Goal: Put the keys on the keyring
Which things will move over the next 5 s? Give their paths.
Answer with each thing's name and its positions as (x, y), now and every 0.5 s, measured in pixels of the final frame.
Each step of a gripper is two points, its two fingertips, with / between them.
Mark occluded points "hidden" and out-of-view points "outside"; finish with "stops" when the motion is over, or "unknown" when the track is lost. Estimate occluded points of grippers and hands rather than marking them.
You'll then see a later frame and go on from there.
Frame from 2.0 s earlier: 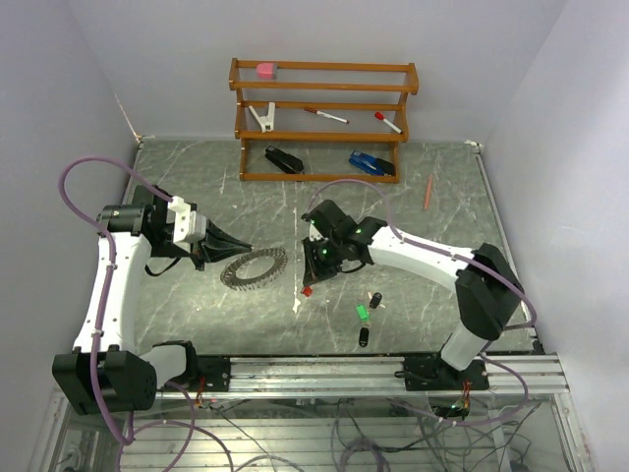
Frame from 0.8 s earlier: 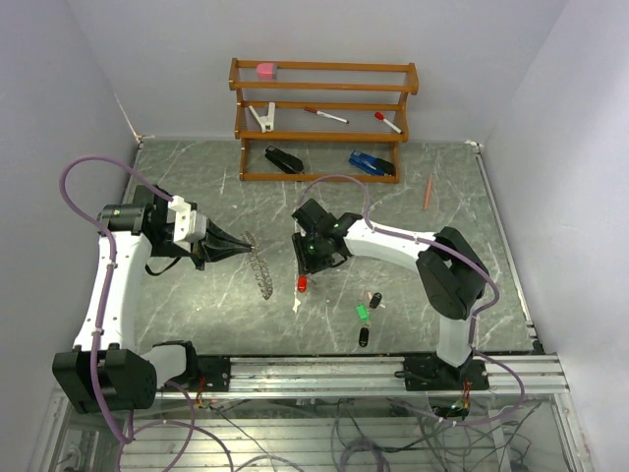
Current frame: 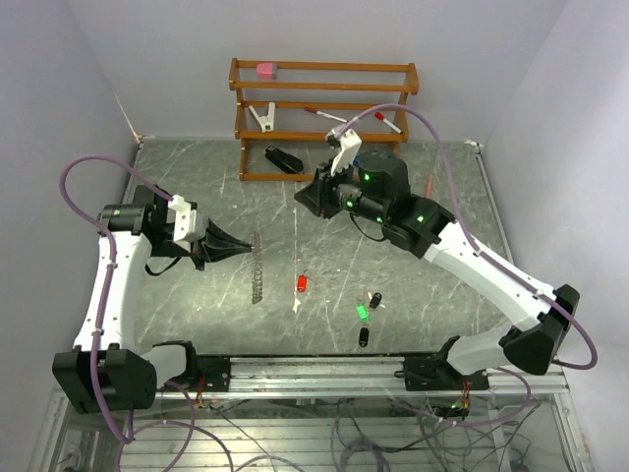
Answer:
robot's left gripper: (251, 248)/(251, 248) (252, 247)/(252, 247) (252, 247)/(252, 247) (252, 247)/(252, 247) (252, 247)/(252, 247) (252, 245)/(252, 253) (252, 248)/(252, 253) (254, 253)/(254, 256) (254, 255)/(254, 255) (254, 255)/(254, 255) (256, 261)/(256, 261)
robot's right gripper: (295, 195)/(299, 193) (269, 233)/(273, 228) (258, 249)/(261, 245) (254, 249)/(256, 247) (254, 249)/(255, 248) (253, 251)/(253, 250) (253, 253)/(253, 252) (253, 257)/(253, 256) (254, 258)/(255, 257) (254, 258)/(255, 255) (267, 226)/(274, 216)

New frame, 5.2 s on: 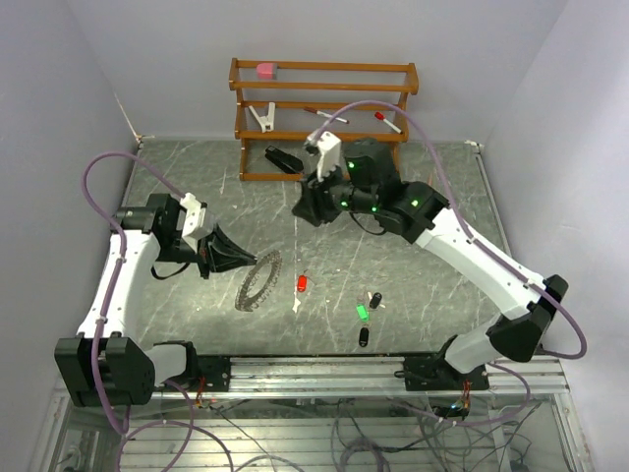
key with red tag: (303, 282) (303, 282) (303, 282) (303, 282) (302, 281) (302, 280) (302, 279) (304, 278) (304, 280) (306, 259) (299, 245)
robot's right gripper: (293, 211)/(302, 203) (314, 263)/(318, 261) (296, 272)/(308, 269) (298, 277)/(307, 275) (300, 278)/(307, 276) (303, 274)/(309, 272) (305, 271)/(309, 270) (306, 270)/(308, 269) (304, 270)/(305, 270) (319, 252)/(320, 252) (300, 236)/(301, 236)

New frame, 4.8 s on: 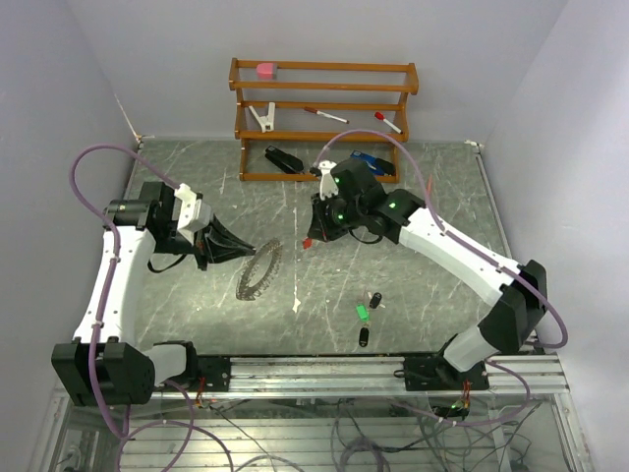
key with red tag: (308, 242) (288, 250) (269, 257) (269, 261) (273, 258) (272, 260) (271, 261) stops
robot's right gripper: (309, 235)/(310, 234) (288, 240)/(289, 239) (267, 248)/(267, 248) (268, 253)/(269, 252) (273, 248)/(273, 248) (272, 250)/(272, 249) (270, 252)/(271, 251) (268, 253)/(268, 252) (269, 257)/(269, 256) stops

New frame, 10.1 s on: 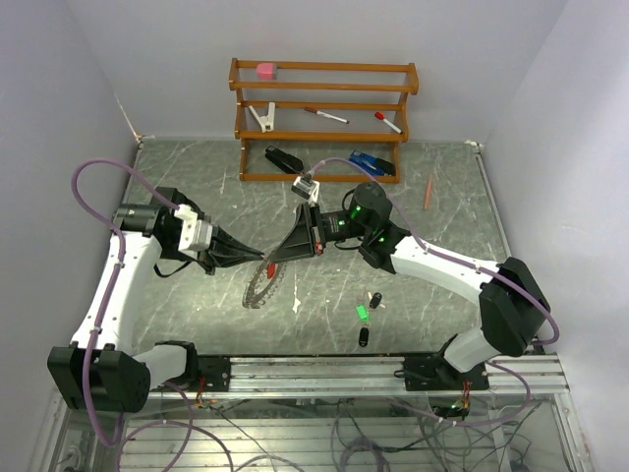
key with red tag: (271, 267) (272, 266) (286, 299) (275, 269) (276, 269) (276, 268) (275, 267) (274, 267) (277, 267) (284, 267) (293, 250)
robot's right gripper: (270, 259)/(270, 259) (270, 257)/(270, 258) (267, 255)/(267, 255) (288, 233)/(291, 234) (307, 258)/(315, 258) (285, 258)/(293, 257) (280, 262)/(288, 261) (279, 263)/(287, 262) (281, 264)/(285, 264) (284, 263)/(285, 263) (307, 231)/(308, 231)

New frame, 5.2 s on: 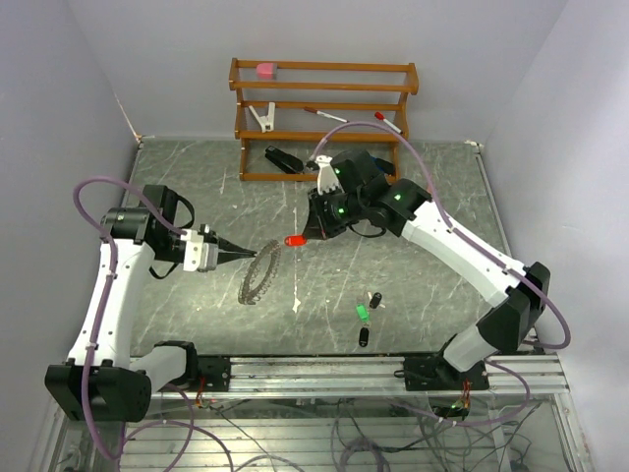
metal disc with small keyrings: (259, 272) (258, 268) (258, 276) (261, 267) (264, 258) (268, 250) (272, 257) stops
key with red tag: (297, 240) (287, 253) (278, 272) (282, 262) (278, 260) (275, 255) (279, 248) (278, 244) (279, 246) stops
robot's left gripper: (255, 254)/(255, 254) (253, 256)/(253, 256) (254, 261)/(254, 261) (256, 250)/(256, 250) (259, 243)/(259, 243) (261, 235)/(261, 235) (268, 240)/(268, 240) stops
robot's right gripper: (304, 235)/(305, 235) (293, 247)/(293, 247) (283, 265)/(283, 264) (287, 255)/(288, 254) (272, 254)/(272, 253) (278, 248)/(279, 247) (281, 238)/(281, 237) (278, 235)/(278, 234) (278, 239)/(278, 238) stops

